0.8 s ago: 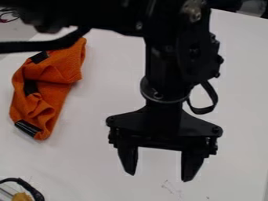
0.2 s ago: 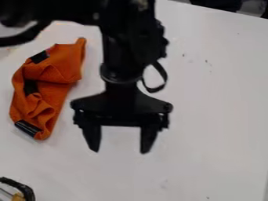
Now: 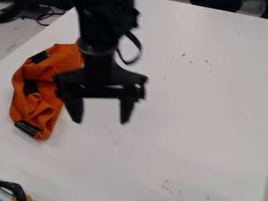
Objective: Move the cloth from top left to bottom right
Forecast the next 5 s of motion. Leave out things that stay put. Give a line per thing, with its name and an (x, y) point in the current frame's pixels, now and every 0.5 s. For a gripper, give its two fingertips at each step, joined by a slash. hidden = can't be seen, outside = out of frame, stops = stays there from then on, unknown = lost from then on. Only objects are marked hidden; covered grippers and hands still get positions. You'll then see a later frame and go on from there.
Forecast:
orange cloth: (46, 86) (46, 86) (46, 86) (46, 87) (55, 93) (78, 97) (111, 104) (139, 124) (137, 154) (131, 157) (126, 161)
black gripper: (78, 123)/(124, 123) (44, 86)/(80, 85) (33, 89)/(65, 88) (31, 96)/(62, 94) (42, 105)/(74, 100) (68, 111)/(100, 104) (107, 120)/(138, 112) (136, 140)/(169, 131) (131, 171)/(167, 162) (128, 154)/(167, 147) (124, 138)/(166, 132)

